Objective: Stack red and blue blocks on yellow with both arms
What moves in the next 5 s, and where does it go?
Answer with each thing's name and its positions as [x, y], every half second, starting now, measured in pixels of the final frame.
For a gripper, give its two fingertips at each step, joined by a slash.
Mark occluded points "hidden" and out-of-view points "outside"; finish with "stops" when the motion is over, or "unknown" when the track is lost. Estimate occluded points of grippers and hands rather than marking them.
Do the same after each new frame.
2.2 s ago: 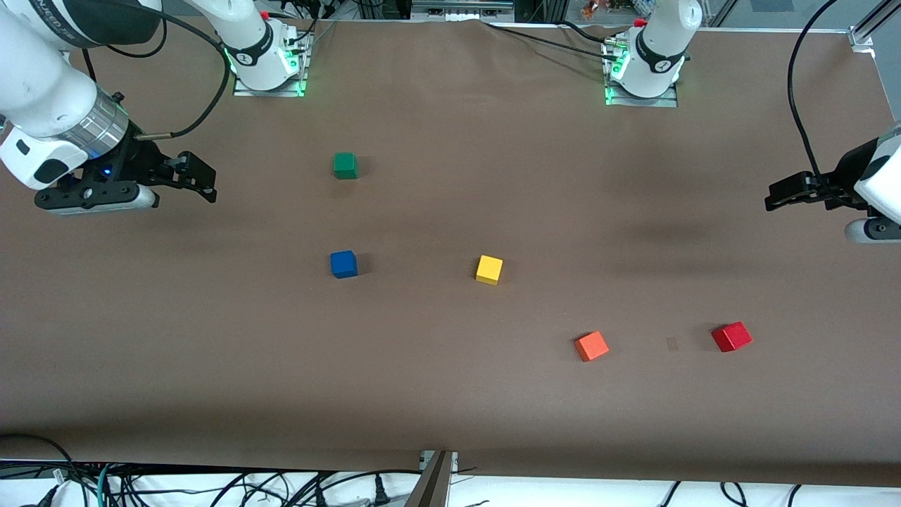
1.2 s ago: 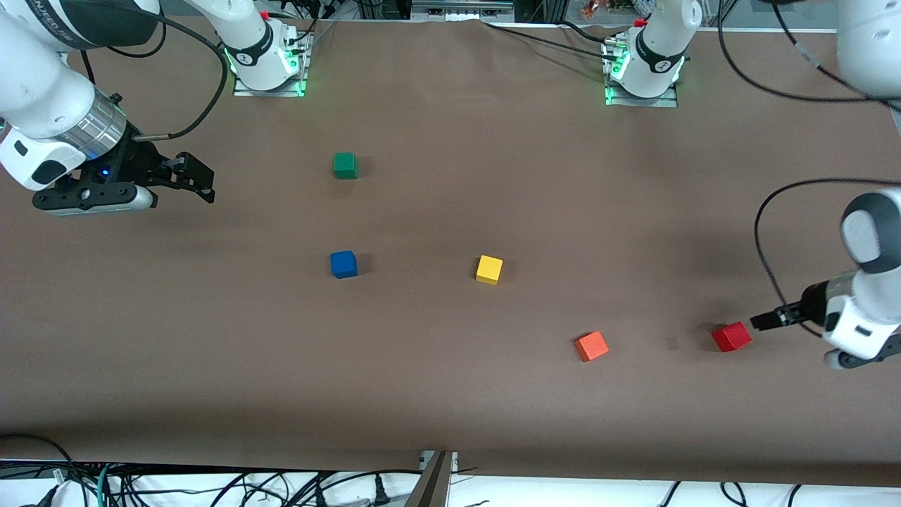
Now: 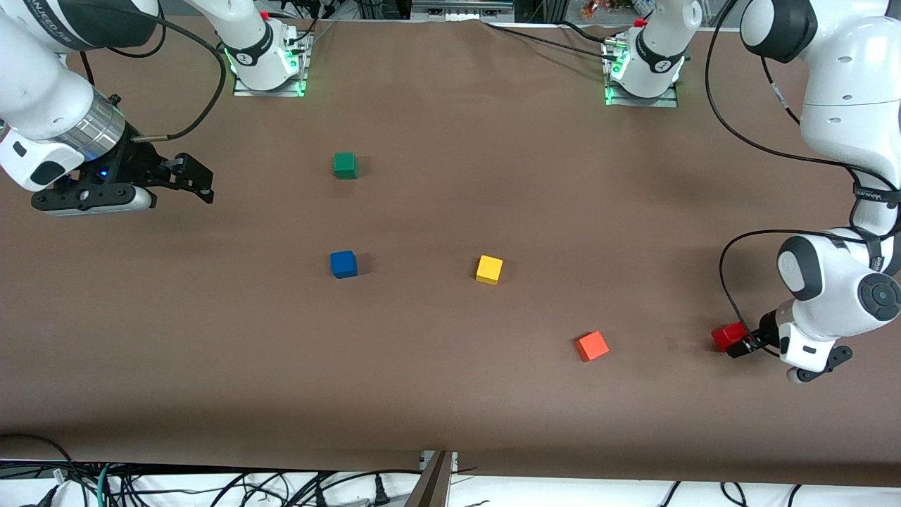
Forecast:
red block: [731, 337] [694, 333] [657, 329] [632, 327] hidden [494, 272] stops
robot's left gripper: [730, 352]/[760, 336] [730, 346]/[747, 336] [692, 351]/[713, 344] [573, 318]/[599, 320] [490, 274]/[514, 280] [476, 269]/[498, 277] [476, 274]/[497, 282] [477, 271]/[499, 279] stops

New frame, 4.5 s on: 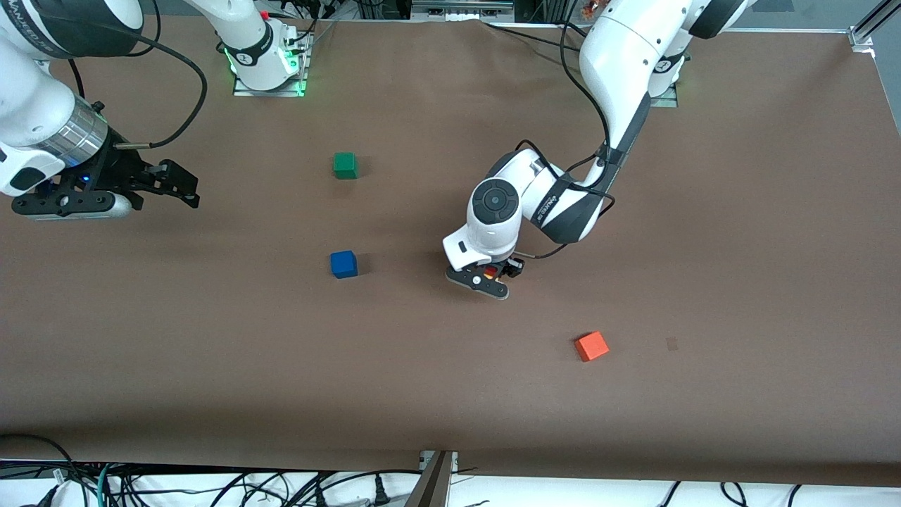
robot's left gripper: [478, 265]/[499, 273] [477, 265]/[498, 273] [476, 266]/[497, 274] [482, 257]/[523, 270] [621, 278]/[677, 278] [750, 267]/[807, 256] [760, 252]/[816, 241] [781, 213]/[837, 202] stops

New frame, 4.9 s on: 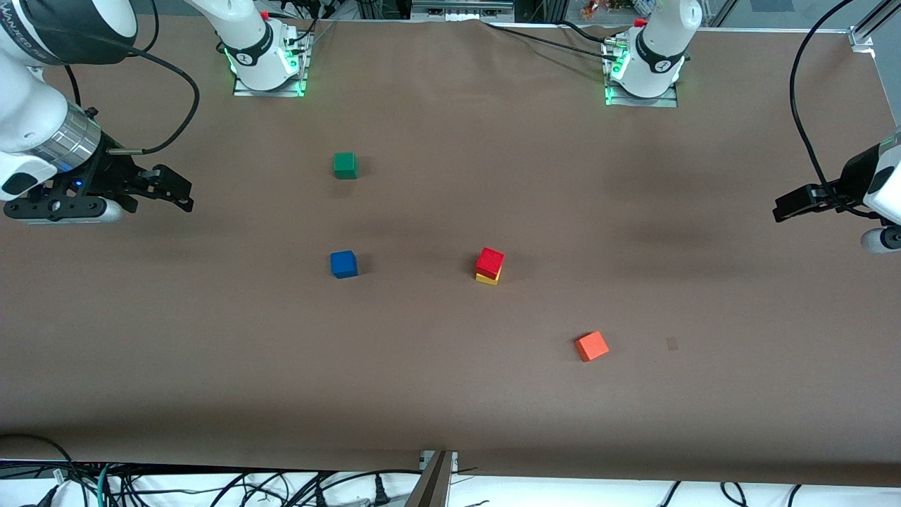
blue block: [343, 263] [343, 263] [343, 263] [343, 263] [343, 263] [343, 263] [343, 263] [343, 263] [345, 263] [395, 254] [444, 245]
robot's right gripper: [138, 208]/[189, 207] [138, 208]/[189, 207] [138, 208]/[189, 207] [142, 210]/[193, 208] [194, 243]/[243, 238] [262, 285]/[305, 278] [312, 296]/[351, 289] [319, 283]/[356, 276] [332, 272]/[353, 269] [334, 267]/[358, 265] [420, 248]/[445, 250]

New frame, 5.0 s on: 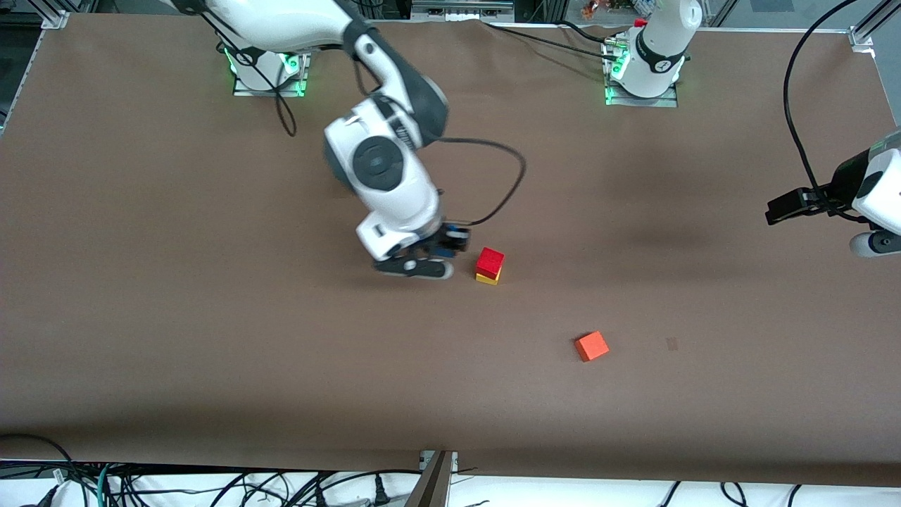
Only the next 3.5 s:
blue block: [446, 245] [460, 250] [474, 256] [487, 261] stops
robot's right gripper: [424, 248]/[449, 250] [477, 250]/[501, 252] [476, 255]/[499, 257] [476, 263]/[499, 265] [469, 263]/[503, 267] [439, 267]/[481, 275] [349, 264]/[395, 272] [259, 220]/[308, 225]

